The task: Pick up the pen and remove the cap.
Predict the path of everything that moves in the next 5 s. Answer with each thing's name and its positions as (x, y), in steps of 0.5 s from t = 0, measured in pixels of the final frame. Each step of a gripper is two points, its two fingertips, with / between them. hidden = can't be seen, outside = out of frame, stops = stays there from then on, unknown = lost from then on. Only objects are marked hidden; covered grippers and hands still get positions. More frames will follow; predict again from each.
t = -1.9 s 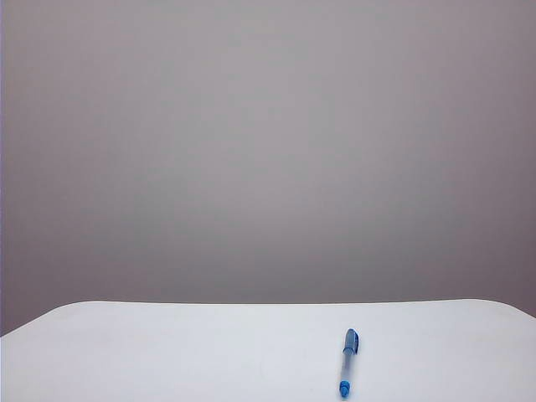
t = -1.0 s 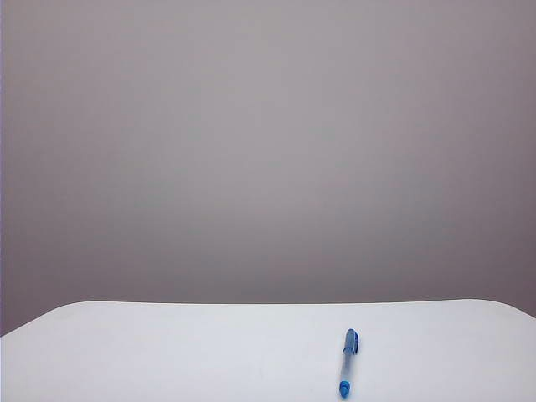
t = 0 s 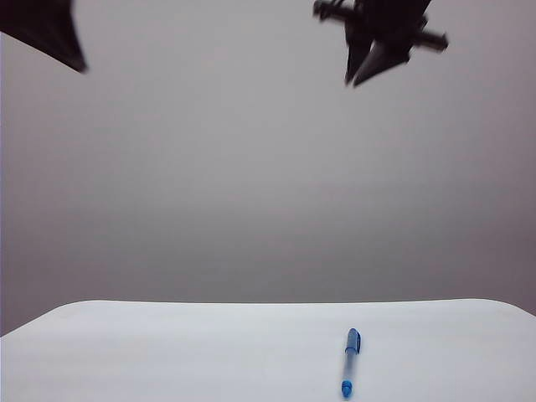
blue pen: (348, 363) (348, 363) (348, 363) (348, 363) (348, 363) (356, 365) (359, 327) (335, 181) (317, 29) (322, 34) (294, 27)
clear pen cap with blue clip: (351, 342) (351, 342) (351, 342) (351, 342) (351, 342) (353, 343) (352, 307) (323, 168) (308, 16) (310, 17) (280, 11)
robot's left gripper: (85, 74)/(87, 74) (104, 181)/(105, 181) (121, 189)/(125, 189) (121, 189)/(125, 189) (127, 187)/(140, 184) (131, 185)/(141, 183) (140, 180)/(150, 177) (182, 131)/(196, 109) (225, 74)/(235, 9) (286, 32)/outside (290, 18)/outside
robot's right gripper: (344, 82)/(350, 84) (325, 220)/(381, 227) (331, 276)/(401, 282) (297, 339)/(374, 346) (319, 362)/(397, 366) (350, 367)/(374, 369) (363, 365)/(367, 365) (334, 190)/(338, 191) (313, 15)/(316, 17) (319, 35)/(322, 36) (292, 24)/(295, 27)

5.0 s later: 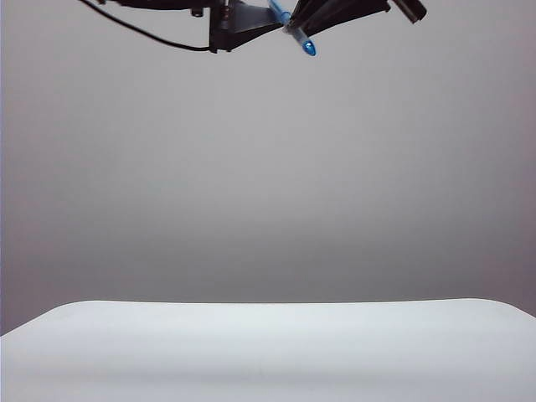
blue pen: (292, 26) (301, 1) (299, 0) (300, 0) (300, 0) (292, 1) (287, 1) hidden hidden hidden (279, 1)
robot's left gripper: (288, 18)/outside outside outside outside outside outside outside outside outside outside outside
robot's right gripper: (293, 23)/(296, 25) outside outside outside outside outside outside outside outside outside outside

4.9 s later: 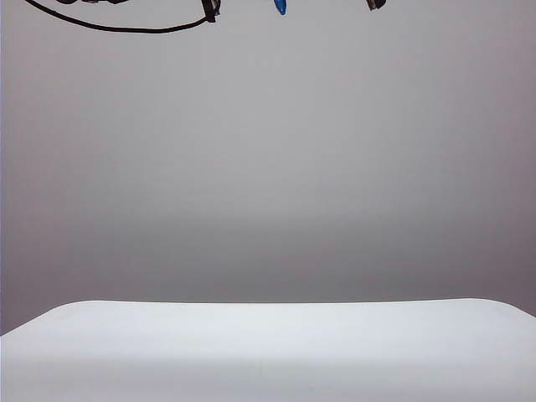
blue pen: (279, 1) (282, 4) (285, 50) (380, 166) (416, 281) (430, 355) (431, 372) stops
clear pen cap with blue clip: hidden hidden hidden (129, 197) (115, 279) (108, 346) (112, 361) stops
robot's left gripper: outside outside outside (156, 185)/(161, 184) (108, 344)/(115, 344) (108, 347)/(125, 349) (93, 348)/(150, 350) (69, 249)/(123, 254) outside outside outside
robot's right gripper: outside outside (272, 55)/(275, 60) (374, 168)/(378, 169) (407, 321)/(411, 321) (428, 366)/(432, 366) (416, 366)/(455, 365) (407, 246)/(426, 249) outside outside outside

